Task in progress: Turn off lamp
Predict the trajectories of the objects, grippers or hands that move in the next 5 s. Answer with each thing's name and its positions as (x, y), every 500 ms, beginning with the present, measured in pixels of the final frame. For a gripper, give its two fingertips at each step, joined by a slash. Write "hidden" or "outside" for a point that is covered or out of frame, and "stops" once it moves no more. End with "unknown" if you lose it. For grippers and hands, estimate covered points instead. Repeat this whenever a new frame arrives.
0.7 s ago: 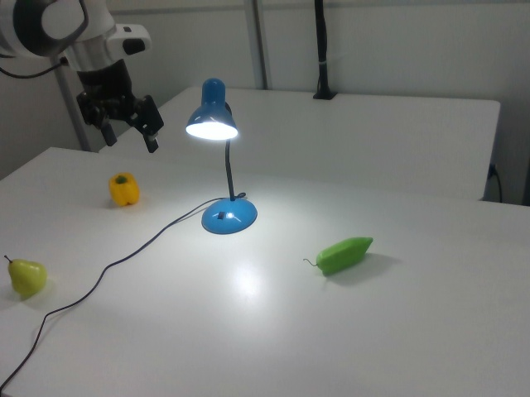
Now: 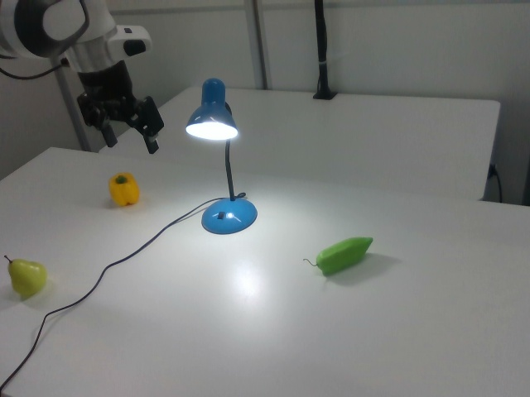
gripper: (154, 150)/(117, 145) (149, 154)/(126, 151) (140, 154)/(139, 154) (144, 162)/(144, 162) (160, 189)/(160, 189) (181, 213)/(181, 213) (200, 224)/(199, 224) (213, 219)/(212, 219) (219, 212)/(219, 212) stops

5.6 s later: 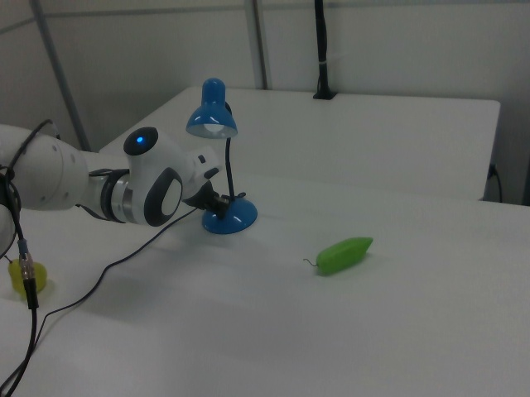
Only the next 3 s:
gripper: (223, 213)/(222, 213) (222, 219)/(222, 219) (201, 230)/(200, 230) (170, 217)/(145, 212) (152, 185)/(115, 178) (150, 167)/(113, 158) (161, 148)/(124, 139)

